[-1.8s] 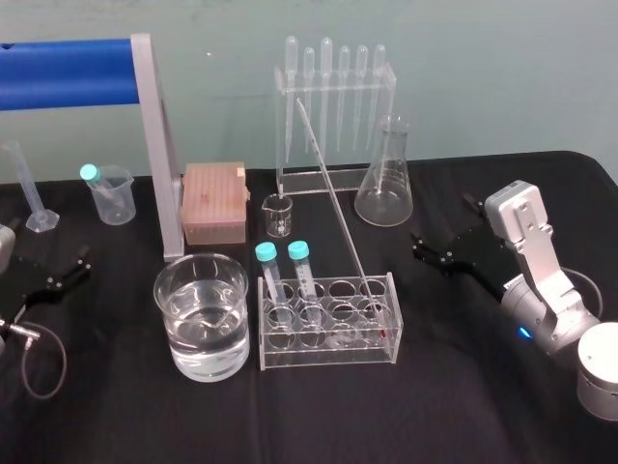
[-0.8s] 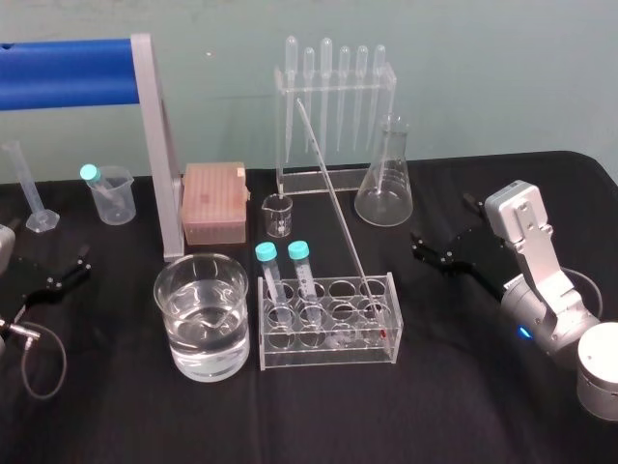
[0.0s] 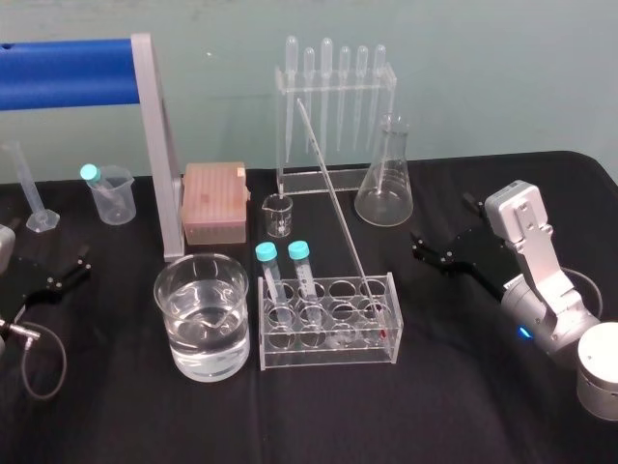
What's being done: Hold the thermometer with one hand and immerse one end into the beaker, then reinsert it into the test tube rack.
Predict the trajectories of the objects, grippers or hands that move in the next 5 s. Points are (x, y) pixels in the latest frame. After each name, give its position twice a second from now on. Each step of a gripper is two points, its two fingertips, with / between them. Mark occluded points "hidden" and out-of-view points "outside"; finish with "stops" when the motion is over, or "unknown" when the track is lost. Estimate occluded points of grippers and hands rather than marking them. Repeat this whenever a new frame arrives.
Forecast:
robot's right gripper: (412, 228)/(462, 198) (427, 148)/(481, 131) (349, 111)/(402, 88) (307, 142)/(355, 119) (294, 168)/(340, 145) (288, 176)/(332, 154) (288, 179)/(332, 157) (288, 179)/(333, 157) (296, 174)/(325, 160) (309, 170)/(317, 166) (312, 169)/(316, 167)

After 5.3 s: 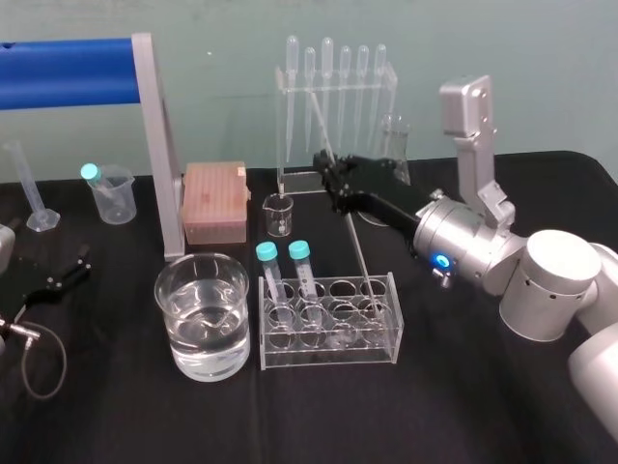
glass thermometer with red bulb: (346, 209) (350, 124) (289, 117) (228, 111) (197, 128) (186, 162) (175, 195) stops
robot's right gripper: (316, 156)/(319, 155) (324, 63)/(328, 62) outside (191, 29)/(194, 26) (153, 86)/(155, 82) (146, 136)/(148, 133) (141, 156)/(143, 153) stops

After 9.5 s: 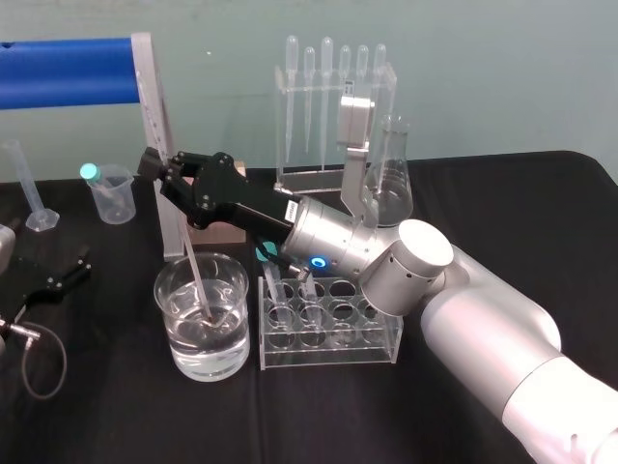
glass thermometer with red bulb: (176, 198) (176, 198) (176, 198) (180, 183) (221, 111) (291, 86) (366, 113) (403, 142) (387, 163) (380, 183) (376, 199)
robot's right gripper: (140, 160)/(143, 157) (140, 160)/(143, 157) (140, 160)/(143, 157) (142, 154)/(144, 151) (181, 69)/(182, 65) (334, 1)/outside (405, 63)/(408, 61) (387, 98)/(390, 95) (370, 116)/(373, 114) (363, 138)/(365, 135) (358, 153)/(360, 151)

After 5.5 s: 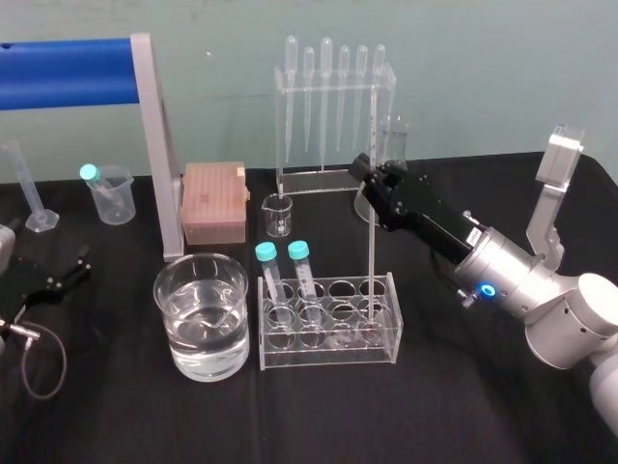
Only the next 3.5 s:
glass thermometer with red bulb: (373, 208) (374, 210) (367, 212) (358, 214) stops
robot's right gripper: (353, 162)/(356, 160) (353, 163)/(355, 161) (350, 163)/(356, 158) (340, 166)/(359, 151) (336, 172)/(365, 148) (398, 145)/(448, 125) (428, 195)/(481, 182) (423, 197)/(476, 185)

